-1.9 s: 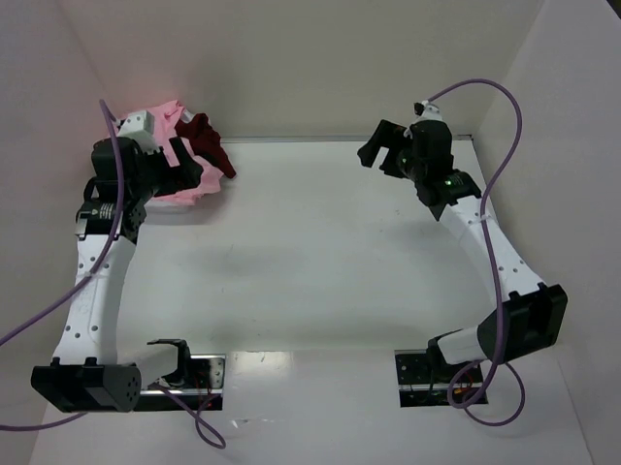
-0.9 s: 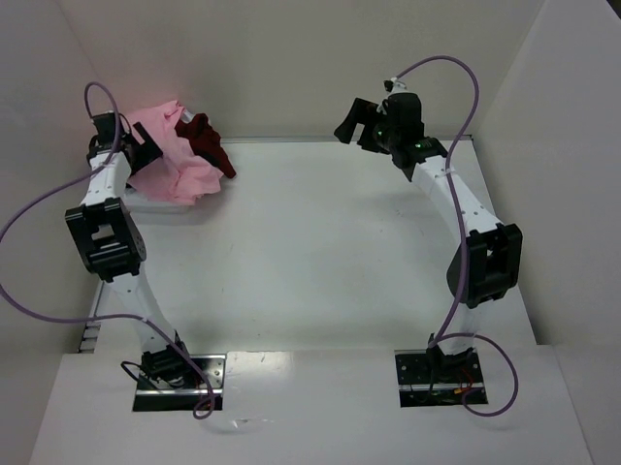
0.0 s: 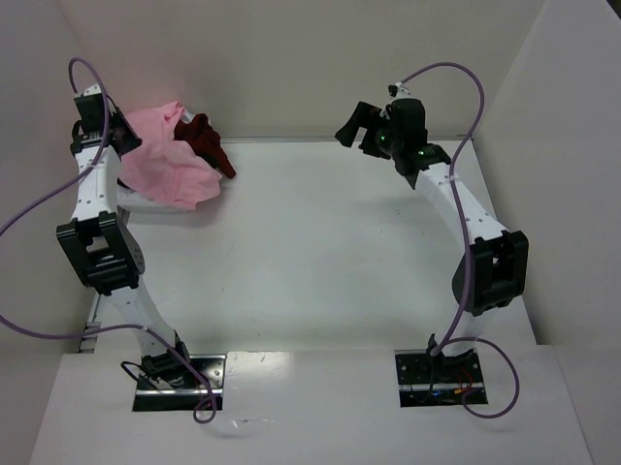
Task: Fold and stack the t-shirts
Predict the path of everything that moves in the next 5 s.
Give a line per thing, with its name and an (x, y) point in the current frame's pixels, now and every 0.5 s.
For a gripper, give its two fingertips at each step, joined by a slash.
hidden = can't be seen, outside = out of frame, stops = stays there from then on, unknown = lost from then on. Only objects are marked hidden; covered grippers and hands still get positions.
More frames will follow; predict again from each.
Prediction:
pink t-shirt: (168, 158) (169, 159) (168, 158) (166, 107) (273, 209) (298, 253) stops
robot's left gripper: (128, 144)/(136, 140) (138, 169)/(150, 162) (139, 158)/(139, 158) (150, 64)/(150, 64) (232, 142)/(250, 145) (242, 200)/(265, 200) (280, 262)/(308, 274) (277, 297)/(301, 307) (276, 313)/(297, 320) (281, 317)/(290, 320) (286, 318)/(286, 318)
robot's right gripper: (337, 135)/(363, 143) (338, 137)/(364, 146) (339, 135)/(365, 143) (339, 133)/(365, 141) (384, 123)/(414, 133) (369, 183)/(396, 193) (357, 187)/(384, 198) (356, 179)/(383, 190) (356, 185)/(383, 196) stops

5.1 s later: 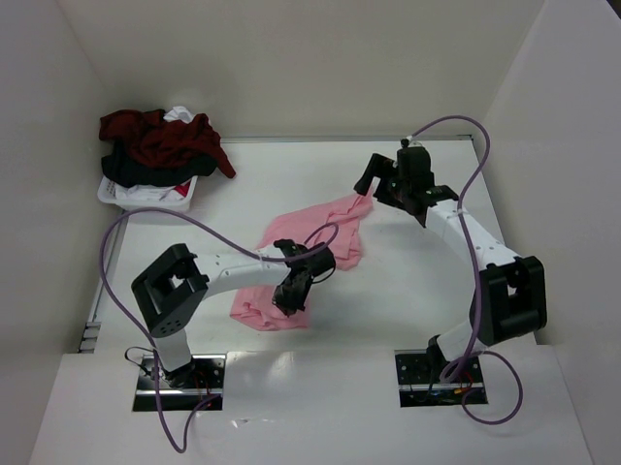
pink t-shirt: (297, 257) (297, 257) (297, 258) (297, 259) (298, 255) (316, 221) (359, 152) (354, 204) (331, 272) (322, 214) (327, 142)
robot's left gripper: (288, 314)/(288, 314) (287, 285)/(287, 285) (276, 279)/(276, 279) (272, 274)/(272, 274) (270, 272)/(270, 272) (248, 201)/(248, 201) (220, 151)/(220, 151) (174, 135)/(174, 135) (247, 192)/(247, 192) (230, 147)/(230, 147) (211, 124)/(211, 124)
robot's right gripper: (356, 187)/(383, 197) (350, 194)/(374, 203) (346, 186)/(367, 193) (347, 191)/(365, 197) (355, 194)/(355, 194) (371, 129)/(371, 129) (465, 86)/(465, 86) (503, 111)/(503, 111) (395, 164)/(395, 164) (384, 117)/(384, 117) (427, 84)/(427, 84)

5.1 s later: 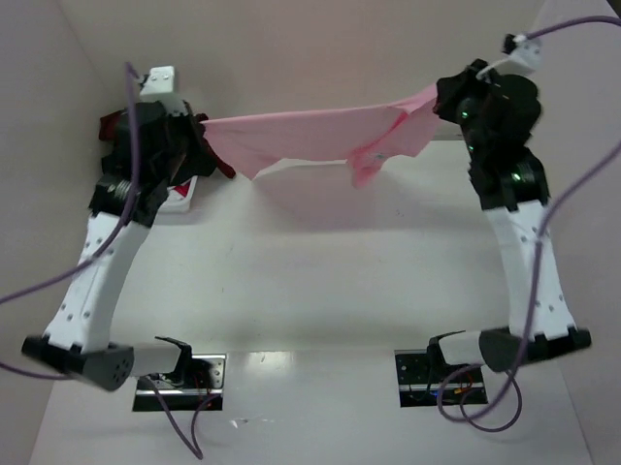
pink t-shirt: (327, 135) (336, 199) (327, 242) (319, 228) (326, 203) (326, 210) (325, 215) stops
robot's left gripper: (201, 125)/(201, 125) (152, 119)/(152, 119) (235, 169)/(235, 169) (234, 156)/(234, 156) (232, 148)/(232, 148) (230, 166)/(230, 166) (224, 185)/(224, 185) (217, 174)/(243, 175) (232, 164)/(250, 163) (237, 176)/(248, 174) (240, 178)/(249, 177)
robot's right gripper: (441, 79)/(441, 79) (487, 67)/(487, 67) (393, 152)/(393, 152) (381, 146)/(381, 146) (388, 115)/(388, 115) (383, 179)/(383, 179) (383, 192)/(383, 192) (378, 177)/(400, 188) (379, 163)/(396, 169) (376, 147)/(393, 152) (374, 151)/(387, 153)

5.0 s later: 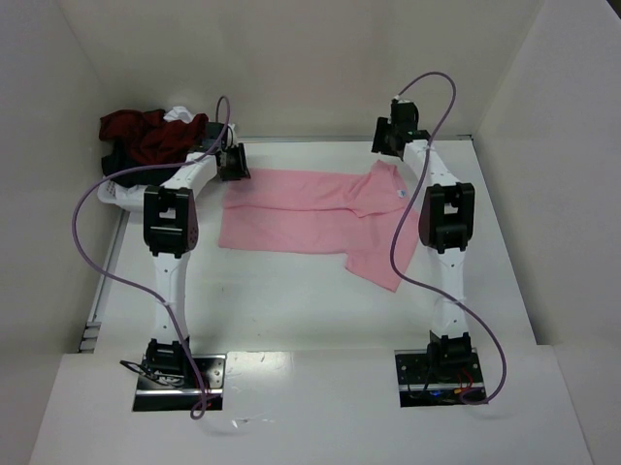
robot's left gripper: (239, 178)/(249, 177) (242, 178)/(247, 177) (243, 176)/(245, 176) (243, 176)/(244, 176) (241, 165)/(253, 163) (269, 181)/(269, 181) (267, 191)/(267, 191) (267, 191)/(267, 191) (265, 189)/(269, 189) (236, 177)/(263, 170) (219, 248)/(241, 233)
robot's right gripper: (374, 149)/(388, 151) (377, 165)/(380, 166) (386, 175)/(386, 175) (403, 178)/(403, 178) (392, 169)/(408, 174) (381, 169)/(381, 169) (380, 191)/(380, 191) (379, 183)/(379, 183) (380, 178)/(381, 178) (389, 159)/(417, 171) (393, 226)/(417, 246)

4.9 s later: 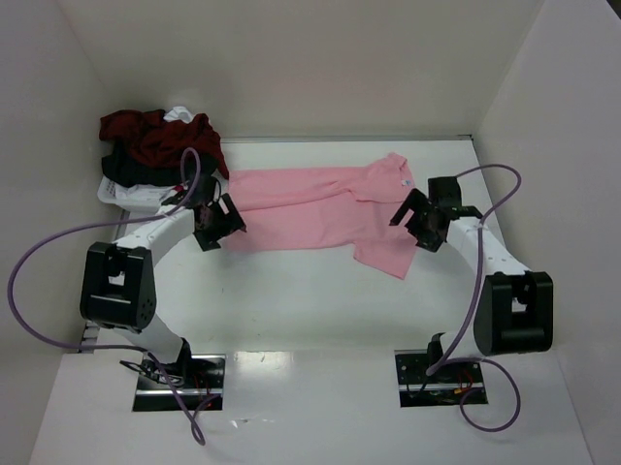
pink t-shirt: (329, 209) (329, 209) (329, 209) (329, 209) (329, 209) (329, 209) (328, 207) (327, 199) (326, 192) stops
robot's left gripper: (220, 245)/(244, 230) (222, 246)/(238, 234) (224, 247)/(229, 244) (227, 246)/(227, 246) (229, 245)/(229, 245) (230, 245)/(230, 245) (228, 243)/(228, 243) (227, 203)/(227, 203) (228, 186)/(228, 186) (228, 178)/(232, 175) (232, 166)/(256, 155)
robot's right gripper: (392, 224)/(417, 242) (395, 230)/(417, 251) (399, 238)/(421, 260) (398, 245)/(419, 268) (397, 254)/(417, 275) (401, 258)/(404, 261) (404, 257)/(404, 257) (403, 203)/(403, 203) (400, 169)/(400, 169) (388, 163)/(397, 171) (389, 149)/(404, 161)

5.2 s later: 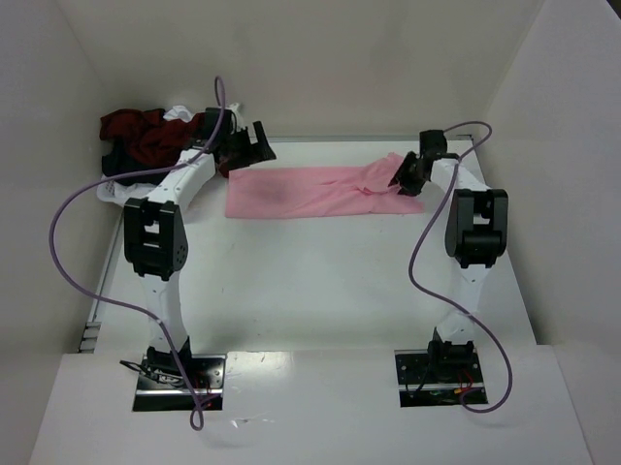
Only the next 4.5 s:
robot's left gripper: (250, 164)/(274, 157) (263, 185)/(286, 180) (260, 189)/(283, 184) (256, 191)/(279, 185) (258, 199)/(278, 194) (257, 199)/(277, 194) (256, 200)/(276, 195) (256, 200)/(276, 195) (256, 200)/(276, 195) (249, 176)/(272, 183)
robot's right gripper: (389, 185)/(397, 191) (374, 193)/(377, 194) (374, 175)/(379, 177) (369, 154)/(381, 160) (373, 187)/(387, 194) (373, 185)/(386, 193) (377, 190)/(380, 191) (375, 177)/(375, 177) (364, 150)/(382, 160) (375, 171)/(394, 183)

